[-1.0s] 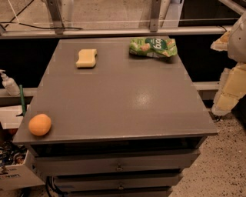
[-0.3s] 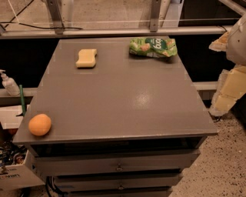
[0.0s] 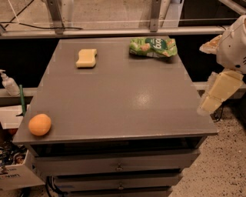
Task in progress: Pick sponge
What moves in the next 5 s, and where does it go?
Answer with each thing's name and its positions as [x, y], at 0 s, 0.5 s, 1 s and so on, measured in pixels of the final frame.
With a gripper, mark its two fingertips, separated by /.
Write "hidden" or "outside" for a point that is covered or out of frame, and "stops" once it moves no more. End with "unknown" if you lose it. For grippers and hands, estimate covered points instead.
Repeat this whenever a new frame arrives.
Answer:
robot gripper: [201, 113]/[200, 49] [165, 110]/[169, 50] [149, 108]/[156, 50] [137, 105]/[145, 49] [111, 100]/[121, 50] [93, 92]/[109, 49] [82, 85]/[100, 51] [77, 79]/[96, 53] [76, 76]/[95, 54] [81, 68]/[93, 53] [84, 63]/[94, 50]

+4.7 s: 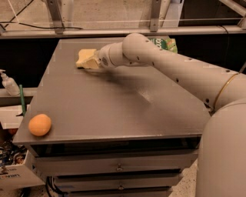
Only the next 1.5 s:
yellow sponge: [86, 58] [89, 55] [91, 51] [92, 49]
robot gripper: [83, 65]/[93, 52] [85, 61]/[95, 49] [88, 57]/[97, 45] [90, 55]/[98, 43]

